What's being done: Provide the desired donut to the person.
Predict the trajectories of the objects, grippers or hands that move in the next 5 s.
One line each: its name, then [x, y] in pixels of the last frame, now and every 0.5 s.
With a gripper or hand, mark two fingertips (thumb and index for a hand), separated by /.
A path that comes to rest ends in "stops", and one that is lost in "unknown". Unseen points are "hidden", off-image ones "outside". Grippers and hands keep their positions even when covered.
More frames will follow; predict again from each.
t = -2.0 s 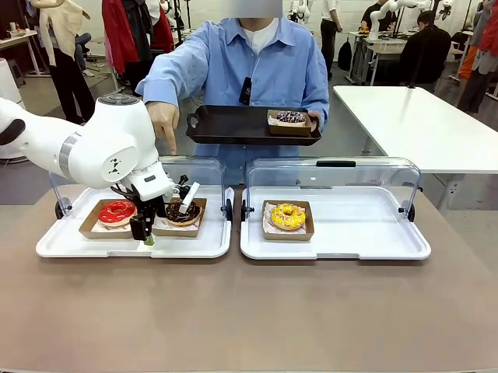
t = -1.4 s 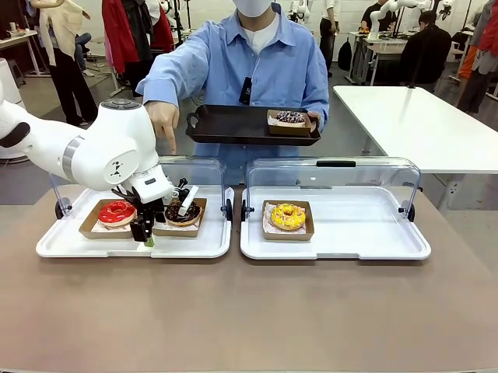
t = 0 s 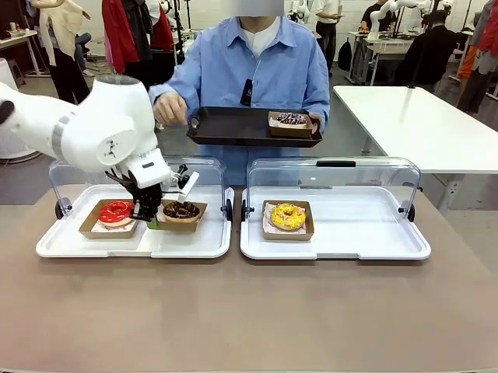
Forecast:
chocolate sprinkle donut in cardboard box: [178, 215] [157, 194] [132, 174] [133, 170] [134, 170] [136, 159] [154, 132] [190, 113] [210, 121] [212, 129] [211, 133]
black serving tray: [254, 127] [253, 128] [252, 128] [249, 126] [243, 136] [241, 143] [240, 142] [238, 139] stops
white-drizzled chocolate donut in cardboard box: [290, 124] [289, 126] [288, 126] [287, 123] [286, 132] [286, 139] [285, 138] [285, 135] stops
hand on the left: [184, 119]/[185, 124] [189, 115]/[189, 132] [196, 117]/[191, 130] [191, 113]/[186, 126] [178, 121]/[173, 137] [171, 127]/[167, 144] [170, 127]/[166, 143] [169, 125]/[166, 141] [168, 122]/[165, 139] stops
hand on the right: [310, 114]/[314, 131] [309, 117]/[313, 133] [308, 117]/[312, 133] [308, 113]/[312, 130] [310, 119]/[315, 139] [311, 124]/[316, 146] [310, 123]/[316, 145] [311, 120]/[316, 142] stops
robot's left gripper: [154, 227]/[154, 226] [120, 206]/[120, 206] [90, 184]/[91, 184] [93, 184]/[93, 184] [93, 184]/[93, 184] [93, 183]/[93, 183] [102, 140]/[102, 139] [166, 124]/[166, 123] [184, 128]/[185, 128] [186, 143]/[190, 134] [185, 143]/[192, 129]

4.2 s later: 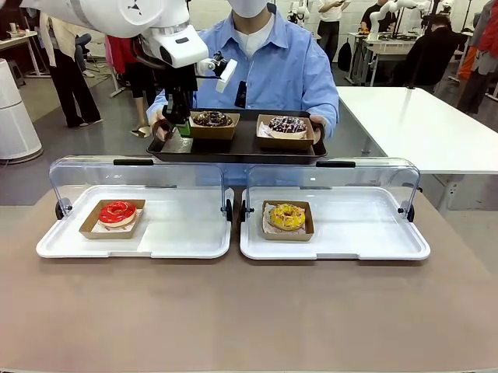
chocolate sprinkle donut in cardboard box: [212, 125] [212, 132] [210, 133] [207, 134] [206, 134] [209, 130] [227, 119] [277, 111] [345, 110] [375, 117] [405, 124]
black serving tray: [237, 136] [237, 137] [235, 137] [233, 138] [232, 138] [237, 134] [253, 123] [299, 115] [355, 110] [379, 116] [404, 122]
white-drizzled chocolate donut in cardboard box: [285, 132] [284, 133] [282, 133] [280, 134] [279, 134] [280, 129] [291, 119] [329, 108] [366, 98] [382, 104] [398, 109]
hand on the left: [167, 120]/[164, 138] [165, 120]/[164, 138] [165, 120]/[163, 139] [163, 121]/[160, 140] [161, 121]/[159, 141] [168, 117]/[166, 136] [190, 110]/[186, 126] [237, 107]/[239, 120] [314, 113]/[321, 120] [358, 124]/[362, 131] [403, 134]/[403, 141]
hand on the right: [310, 117]/[316, 139] [308, 118]/[314, 140] [306, 119]/[313, 140] [304, 119]/[311, 141] [303, 120]/[309, 141] [303, 116]/[309, 137] [311, 108]/[318, 125] [341, 99]/[345, 109] outside outside outside
robot's left gripper: [187, 133]/[187, 133] [183, 146]/[193, 127] [182, 145]/[193, 123] [182, 145]/[193, 123] [182, 148]/[195, 126] [134, 183]/[158, 156] [97, 204]/[124, 172] [98, 204]/[125, 172] [98, 203]/[125, 171] [72, 188]/[92, 158] [17, 189]/[37, 161]

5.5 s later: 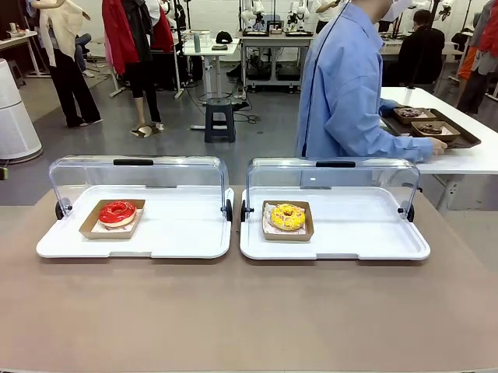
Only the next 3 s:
robot's left gripper: outside/[6, 175] outside stops

